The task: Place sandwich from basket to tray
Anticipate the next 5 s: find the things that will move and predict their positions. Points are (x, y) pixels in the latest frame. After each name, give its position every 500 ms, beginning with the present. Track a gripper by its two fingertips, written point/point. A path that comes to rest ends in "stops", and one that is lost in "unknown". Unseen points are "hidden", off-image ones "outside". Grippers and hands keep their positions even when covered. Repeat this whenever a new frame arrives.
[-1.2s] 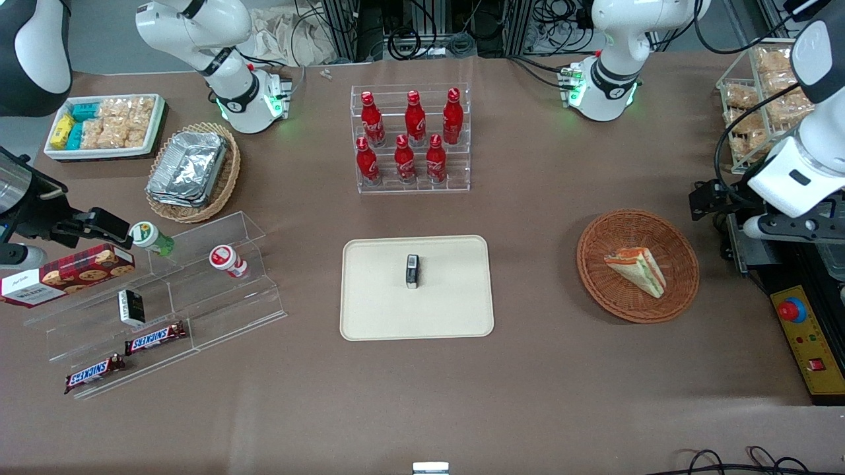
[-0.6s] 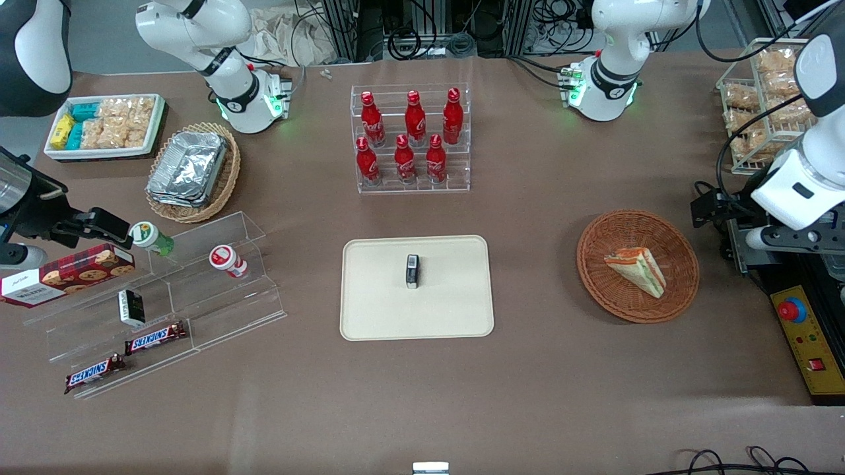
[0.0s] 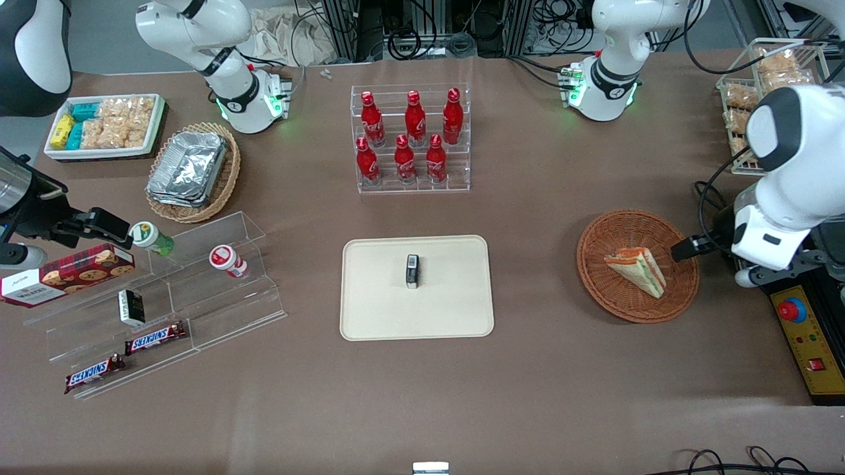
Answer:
wrapped triangular sandwich: (639, 270) (639, 270) (639, 270) (639, 270) (639, 270) (648, 270) (667, 248) (605, 242) (535, 259) (503, 280) (474, 297)
gripper: (675, 260)/(716, 247) (654, 279)/(675, 251) (640, 284)/(654, 253) (633, 281)/(646, 251) (634, 276)/(640, 261) (645, 272)/(647, 265) (677, 239)/(683, 234) (615, 216)/(622, 214) (495, 263)/(501, 262) (472, 282)/(478, 280) (465, 286)/(470, 285)

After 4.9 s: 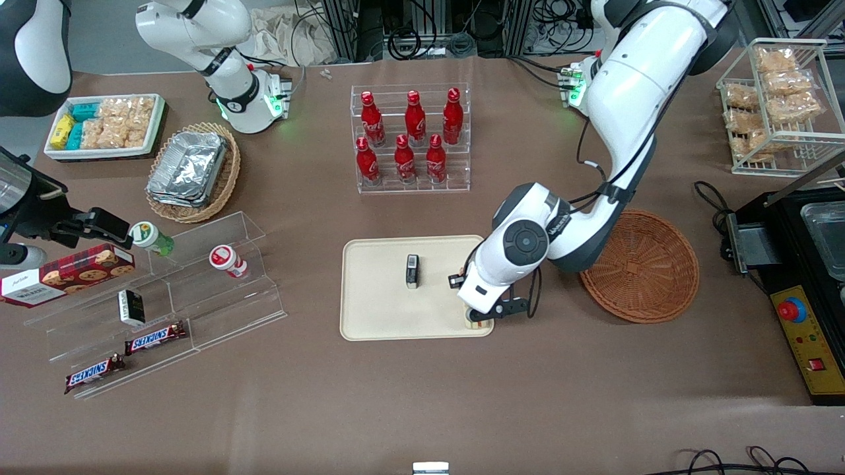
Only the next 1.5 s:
gripper: (466, 287)/(471, 285) (458, 283)/(469, 281) (457, 289)/(493, 281) (548, 268)/(592, 256)

